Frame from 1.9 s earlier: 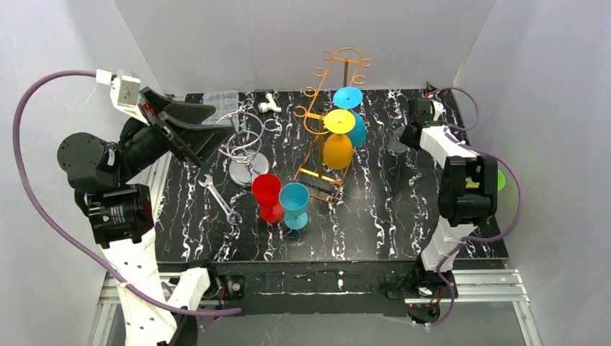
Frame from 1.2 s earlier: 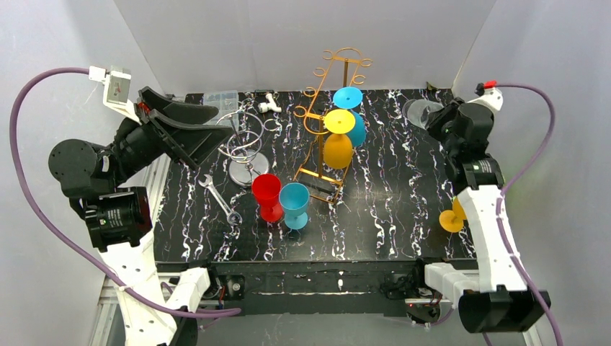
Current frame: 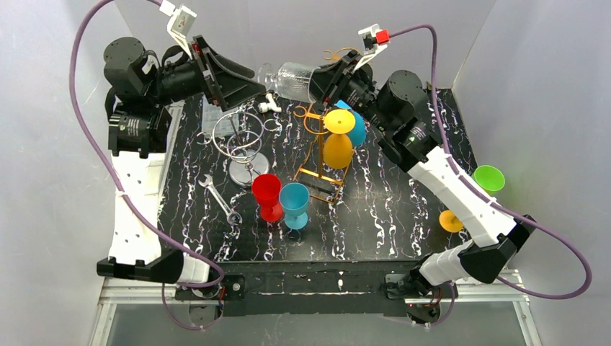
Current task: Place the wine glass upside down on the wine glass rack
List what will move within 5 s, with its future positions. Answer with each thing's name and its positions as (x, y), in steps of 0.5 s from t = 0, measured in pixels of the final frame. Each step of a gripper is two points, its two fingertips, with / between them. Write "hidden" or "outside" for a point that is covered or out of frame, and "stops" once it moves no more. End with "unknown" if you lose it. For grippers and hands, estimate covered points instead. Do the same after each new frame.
clear wine glass: (291, 81) (285, 85) (275, 92) (273, 96) (268, 104) (273, 116) (277, 99) (264, 76) (231, 102) (221, 118) (333, 89)
robot's left gripper: (255, 73)/(266, 89) (234, 77)/(255, 102) (249, 84)/(252, 87) (248, 85)/(249, 85) (247, 76)/(247, 76) (238, 84)/(259, 107) (225, 89)/(236, 89) (233, 86)/(234, 61) (230, 78)/(229, 55) (224, 76)/(224, 60) (219, 82)/(220, 73)
robot's right gripper: (297, 72)/(301, 70) (288, 74)/(292, 71) (278, 81)/(283, 78) (275, 87)/(281, 83) (259, 107)/(276, 95) (276, 114)/(281, 111) (291, 78)/(297, 75) (259, 73)/(266, 68) (226, 99)/(234, 94) (230, 99)/(238, 95) (263, 83)/(272, 80)

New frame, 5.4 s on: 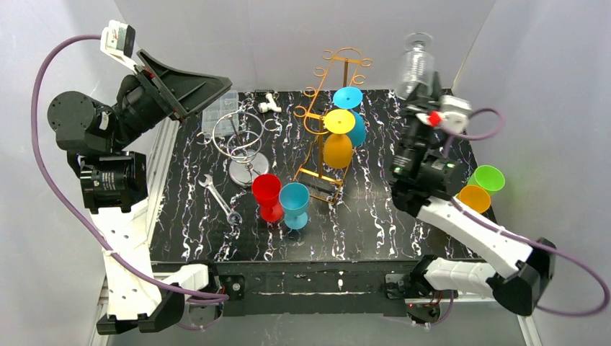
clear wine glass: (416, 67) (398, 83) (394, 95) (407, 101) (405, 134) (387, 187) (367, 207) (357, 205) (358, 206) (360, 207) (362, 209)
robot's left gripper: (229, 84)/(231, 83) (227, 88)/(238, 99) (221, 95)/(240, 108) (219, 100)/(239, 115) (218, 105)/(239, 124) (218, 107)/(239, 128) (218, 108)/(239, 127) (218, 111)/(239, 131) stops
robot's right gripper: (424, 70)/(431, 72) (405, 78)/(411, 79) (409, 101)/(415, 101) (422, 83)/(428, 85) (402, 155)/(408, 155) (392, 209)/(397, 210) (372, 208)/(377, 208) (365, 190)/(385, 190) (348, 197)/(367, 191) (350, 209)/(364, 205) (356, 211)/(356, 211)

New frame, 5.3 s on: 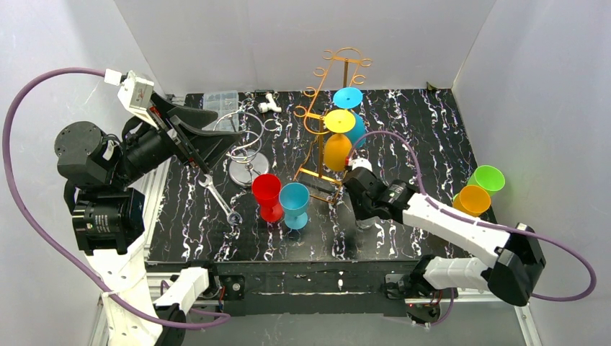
clear wine glass: (363, 210) hidden hidden (334, 113) (353, 83) (377, 77) (381, 78) (381, 65) (376, 71) (373, 70) (368, 70)
orange wire rack: (329, 129) (328, 127) (326, 123) (323, 120) stops
yellow plastic goblet: (338, 141) (336, 139) (332, 137) (326, 134) (322, 132) stops
blue plastic goblet: (350, 118) (349, 116) (344, 113) (340, 111) (337, 111) stops
robot's right gripper: (359, 212)/(359, 211) (337, 177)/(338, 176) (330, 114)/(330, 114) (335, 110)/(335, 110) (374, 71)/(374, 72) (393, 78)/(393, 79) (397, 69)/(397, 70) (392, 66)/(391, 67) (391, 70)/(390, 70) (387, 71)/(386, 71) (382, 72)/(381, 73)

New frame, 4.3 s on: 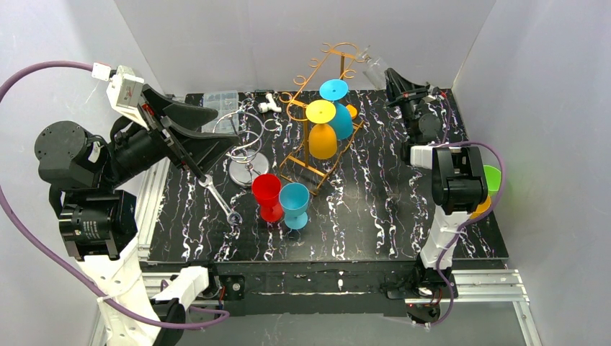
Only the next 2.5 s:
clear wine glass: (374, 70) (369, 70) (366, 69) (359, 66) stops
yellow plastic goblet: (322, 132) (320, 130) (318, 129) (314, 125) stops
blue plastic goblet: (337, 111) (335, 109) (332, 107) (327, 104) stops
robot's left gripper: (217, 110)/(238, 134) (217, 110)/(238, 134) (218, 109)/(238, 133) (218, 109)/(238, 133) (222, 111)/(243, 132) (273, 100)/(283, 133)
robot's right gripper: (389, 69)/(389, 69) (384, 72)/(383, 72) (382, 75)/(381, 75) (371, 70)/(371, 71) stops

